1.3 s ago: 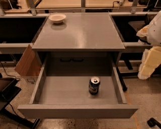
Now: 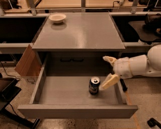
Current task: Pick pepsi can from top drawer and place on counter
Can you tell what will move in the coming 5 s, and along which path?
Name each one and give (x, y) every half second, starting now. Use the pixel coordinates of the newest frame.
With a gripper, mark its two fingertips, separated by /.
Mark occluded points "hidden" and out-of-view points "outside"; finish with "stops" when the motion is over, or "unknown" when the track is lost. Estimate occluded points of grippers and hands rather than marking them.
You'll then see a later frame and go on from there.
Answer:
blue pepsi can: (94, 86) (94, 86) (94, 86) (94, 86) (94, 86) (93, 86) (91, 86) (90, 81) (90, 64) (91, 49) (91, 38)
white robot gripper with yellow fingers: (100, 88)/(104, 58) (93, 88)/(97, 59) (92, 88)/(96, 60) (94, 88)/(98, 62) (96, 91)/(99, 65) (92, 91)/(96, 70) (88, 91)/(92, 75) (85, 86)/(90, 74) (84, 69)/(91, 58) (84, 52)/(91, 43) (84, 41)/(91, 34)

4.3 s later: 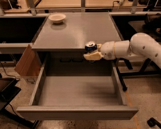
blue pepsi can: (91, 52) (91, 42) (91, 32) (90, 26) (89, 27) (88, 28) (88, 28) (88, 29) stops
white robot gripper with yellow fingers: (84, 56)/(92, 46) (84, 45)/(91, 37) (84, 34)/(91, 27) (84, 28)/(90, 22) (83, 29)/(90, 24) (82, 30)/(89, 24) (80, 31)/(90, 23) (79, 32)/(92, 22) (79, 34)/(94, 20) (90, 27)/(106, 11) (110, 25)/(126, 6)

